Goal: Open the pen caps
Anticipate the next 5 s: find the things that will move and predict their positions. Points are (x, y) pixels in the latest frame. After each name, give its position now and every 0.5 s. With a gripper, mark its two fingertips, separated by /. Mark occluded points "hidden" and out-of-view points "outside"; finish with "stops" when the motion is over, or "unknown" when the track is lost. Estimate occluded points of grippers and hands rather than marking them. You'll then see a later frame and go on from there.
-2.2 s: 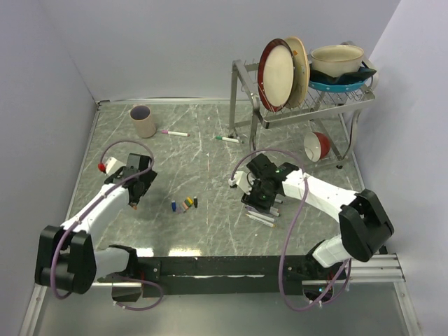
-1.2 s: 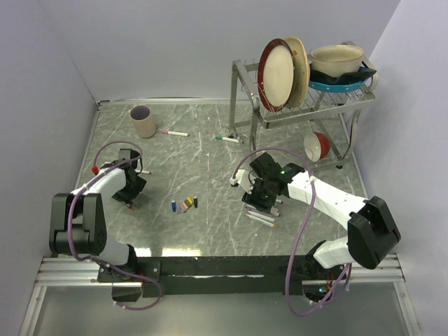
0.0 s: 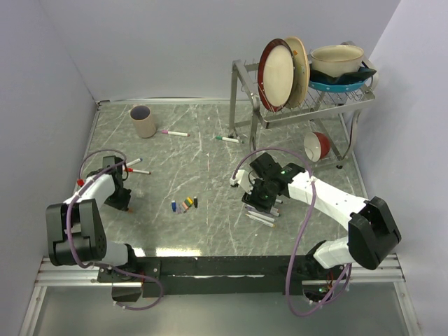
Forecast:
thin orange pen: (118, 203) (153, 178) (182, 170) (198, 178) (210, 185) (214, 191) (217, 197) (219, 201) (232, 213) (253, 211) (260, 209)
robot's left gripper: (124, 209)/(125, 207) (152, 178)/(152, 177) (198, 185)/(198, 186) (208, 190)/(208, 190) (215, 195)/(215, 195) (201, 185)/(208, 195) (203, 178)/(210, 178) (208, 176)/(208, 176) (165, 159)/(166, 158) (166, 196)/(166, 196) (167, 201)/(168, 201)
robot's right gripper: (259, 211)/(262, 200) (251, 208)/(253, 197) (233, 202)/(237, 184) (210, 190)/(215, 182) (205, 188)/(206, 187) (211, 195)/(211, 195) (212, 201)/(213, 200) (212, 200)/(212, 199) (229, 219)/(229, 218) (255, 206)/(255, 206) (259, 210)/(259, 209)

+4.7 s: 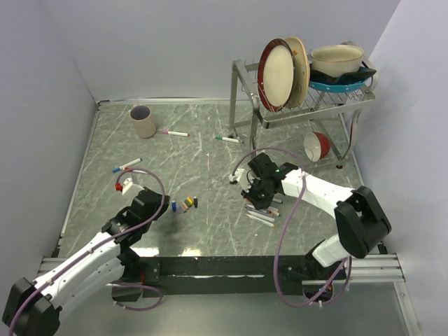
white marker with red tip: (137, 171) (137, 171) (137, 171) (137, 171) hidden (124, 188) stops
red marker cap: (129, 169) (129, 169) (129, 169) (129, 169) hidden (133, 187) stops
robot's left gripper: (166, 198)/(167, 197) (167, 202)/(168, 201) (166, 206)/(168, 203) (161, 211)/(172, 199) (137, 186)/(148, 166) (142, 173)/(146, 168) (134, 178)/(144, 168) (121, 174)/(130, 154) (127, 166)/(133, 151) (126, 167)/(133, 152) (128, 169)/(131, 161)

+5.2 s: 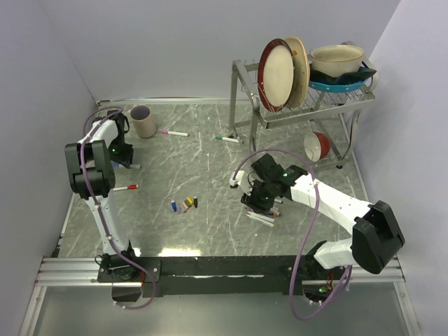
white marker with blue tip: (126, 165) (141, 170) (168, 178) (187, 184) (192, 182) (197, 183) (198, 188) (200, 196) (203, 198) (206, 199) (207, 201)
light blue marker cap: (115, 165) hidden (161, 168) (181, 173) (187, 171) (192, 171) hidden hidden hidden hidden hidden
robot's left gripper: (128, 168)/(130, 164) (136, 172)/(137, 169) (176, 175)/(177, 174) (191, 185)/(192, 184) (197, 186)/(198, 186) (200, 186)/(200, 186) (193, 183)/(198, 183) (193, 181)/(197, 180) (196, 181)/(197, 181) (200, 181)/(201, 181) (183, 177)/(183, 177)
robot's right gripper: (255, 212)/(258, 203) (251, 209)/(253, 198) (232, 205)/(233, 181) (208, 202)/(213, 185) (198, 206)/(206, 194) (201, 197)/(201, 197) (202, 202)/(202, 202) (204, 208)/(204, 207) (204, 212)/(206, 204) (199, 213)/(201, 203) (200, 212)/(200, 211)

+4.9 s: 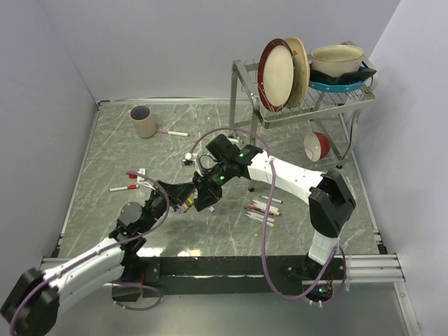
white marker with blue tip: (204, 199) (224, 208) (258, 214) (258, 209) stops
white marker with red tip: (124, 188) (124, 188) (124, 188) (124, 188) (124, 188) hidden hidden (124, 188) (124, 188) (128, 184) (146, 161)
robot's left gripper: (195, 182)/(195, 181) (162, 173)/(162, 173) (165, 211)/(166, 210) (164, 214)/(166, 212) (163, 214)/(169, 206) (146, 203)/(159, 184) (123, 195)/(128, 180) (124, 197)/(129, 183) (127, 196)/(133, 182) (134, 192)/(136, 188) (149, 171)/(150, 169)
robot's right gripper: (198, 209)/(198, 208) (217, 214)/(217, 212) (256, 216)/(257, 214) (258, 212)/(259, 209) (257, 214)/(260, 206) (254, 213)/(257, 200) stops

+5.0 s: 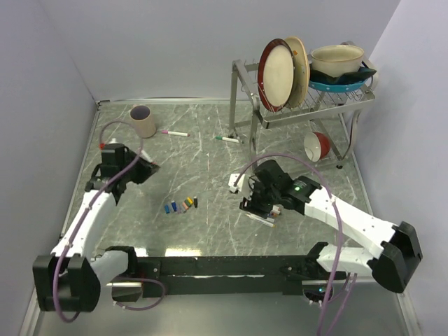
white marker with red tip: (148, 158) (204, 179) (209, 201) (205, 189) (196, 174) (196, 172) (214, 179) (233, 186) (249, 195) (257, 207) (257, 208)
red marker cap: hidden (205, 190) (209, 212) (207, 200) (200, 185) (193, 183) (189, 192) (185, 200) (180, 203) (171, 189) (171, 186)
robot's left gripper: (156, 169)/(157, 167) (205, 194)/(206, 194) (210, 216)/(211, 216) (211, 208)/(212, 209) (202, 186)/(203, 187) (197, 185)/(198, 185) (219, 218)/(220, 219) (203, 213)/(204, 213) (177, 201)/(178, 200) (172, 193)/(174, 193) (172, 190)/(174, 190)
robot's right gripper: (251, 212)/(254, 198) (234, 219)/(233, 194) (212, 201)/(215, 193) (203, 195)/(203, 194) (191, 170)/(191, 170) (186, 167)/(187, 167) (184, 141)/(185, 141) (201, 150)/(201, 149) (253, 206)/(253, 206) (257, 208)/(257, 208) (260, 206)/(261, 204)

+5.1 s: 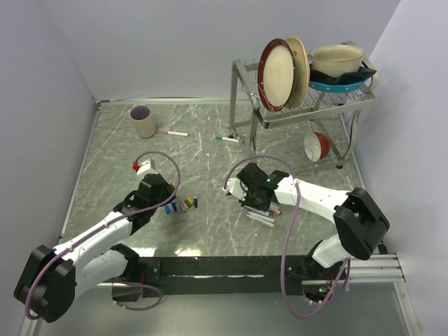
red marker cap: (171, 186) (174, 189) (177, 195) stops
white marker with pink cap: (175, 133) (175, 133) (175, 133) hidden hidden (175, 133) (175, 133) (173, 139) (173, 150) (180, 159) (184, 161)
robot's left gripper: (172, 190)/(174, 189) (173, 190)/(174, 189) (171, 194)/(176, 192) (168, 175)/(185, 166) (175, 136)/(184, 128) (167, 143)/(176, 135) (169, 137)/(179, 128) (171, 137)/(175, 134) (174, 153)/(175, 153) (180, 162)/(184, 161) (184, 163)/(188, 163)
robot's right gripper: (261, 206)/(261, 204) (261, 209)/(262, 204) (260, 207)/(262, 201) (258, 204)/(260, 194) (256, 203)/(260, 191) (257, 203)/(261, 192) (257, 203)/(261, 192) (257, 203)/(261, 192) (256, 205)/(259, 193) (254, 207)/(256, 195) (252, 208)/(254, 196)

